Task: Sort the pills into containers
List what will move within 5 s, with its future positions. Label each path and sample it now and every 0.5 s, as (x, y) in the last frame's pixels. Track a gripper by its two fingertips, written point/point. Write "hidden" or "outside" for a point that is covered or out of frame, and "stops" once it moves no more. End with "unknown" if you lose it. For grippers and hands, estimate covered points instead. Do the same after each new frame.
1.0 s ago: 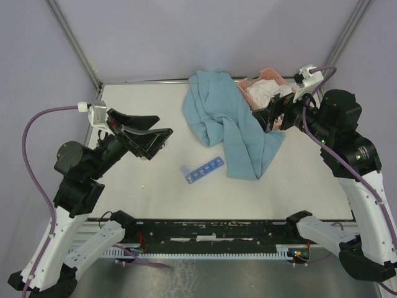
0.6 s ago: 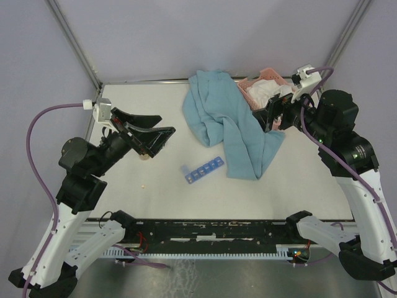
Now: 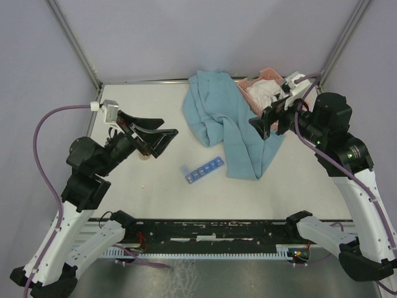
robot's left gripper: (164, 119)/(178, 128) (168, 163)/(182, 162) (166, 163)/(174, 161) (171, 170)/(176, 168) (178, 169)/(182, 168) (183, 167)/(186, 167) (185, 172)/(188, 172) (187, 176)/(188, 176) (188, 169)/(188, 169) (190, 176)/(190, 176) (184, 163)/(186, 163)
robot's right gripper: (249, 120)/(270, 104) (230, 176)/(223, 154) (219, 179)/(207, 163) (216, 174)/(206, 160) (214, 174)/(206, 164) (212, 173)/(206, 165) (211, 172)/(206, 164) (211, 172)/(206, 164) (210, 172)/(206, 164) (210, 172)/(206, 164) (212, 175)/(203, 158)

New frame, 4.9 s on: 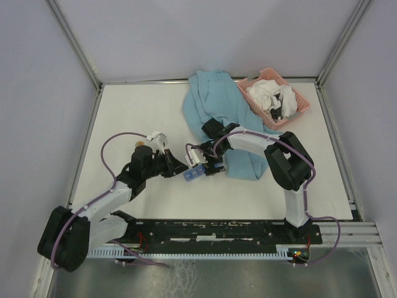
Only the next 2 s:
robot's left gripper: (186, 167)/(188, 167) (168, 153)/(181, 153) (146, 107)/(163, 111) (140, 101)/(158, 109) (142, 105)/(159, 113)
robot's right gripper: (212, 175)/(203, 159) (215, 165)/(210, 146) (242, 103)/(263, 83) (272, 89)/(302, 75) (269, 94)/(298, 80)

